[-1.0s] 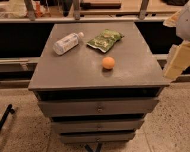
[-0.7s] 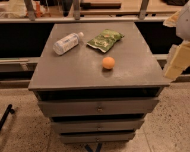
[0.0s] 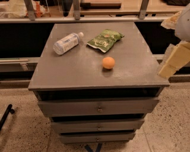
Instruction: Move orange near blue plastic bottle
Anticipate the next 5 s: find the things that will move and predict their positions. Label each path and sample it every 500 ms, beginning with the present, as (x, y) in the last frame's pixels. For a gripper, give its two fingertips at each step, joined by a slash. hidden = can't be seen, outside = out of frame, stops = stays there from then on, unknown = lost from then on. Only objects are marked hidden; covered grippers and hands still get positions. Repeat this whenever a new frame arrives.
orange: (108, 63) (108, 63) (108, 63) (108, 63) (108, 63) (108, 63) (108, 63) (108, 63) (108, 63) (107, 62) (102, 59)
robot gripper: (159, 78)/(161, 25) (141, 77)/(153, 35) (125, 77)/(143, 42) (114, 77)/(132, 45) (110, 77)/(127, 46) (104, 78)/(120, 48) (101, 77)/(116, 48) (103, 75)/(118, 47) (104, 72)/(115, 51) (104, 67)/(109, 56) (99, 65)/(104, 54)

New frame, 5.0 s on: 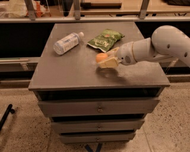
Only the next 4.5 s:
orange: (102, 59) (88, 60) (80, 56) (76, 51) (75, 48) stops
green chip bag: (105, 40) (105, 40) (105, 40) (105, 40) (105, 40) (105, 40) (105, 40) (106, 40) (107, 39) (110, 39)
robot gripper: (99, 65)/(104, 54) (85, 66)/(91, 55) (77, 62)/(83, 52) (72, 56)/(78, 47) (71, 53)/(78, 45) (71, 54)/(78, 45) (72, 54)/(79, 45) (72, 55)/(82, 44) (72, 57)/(89, 39) (78, 50)/(95, 34)

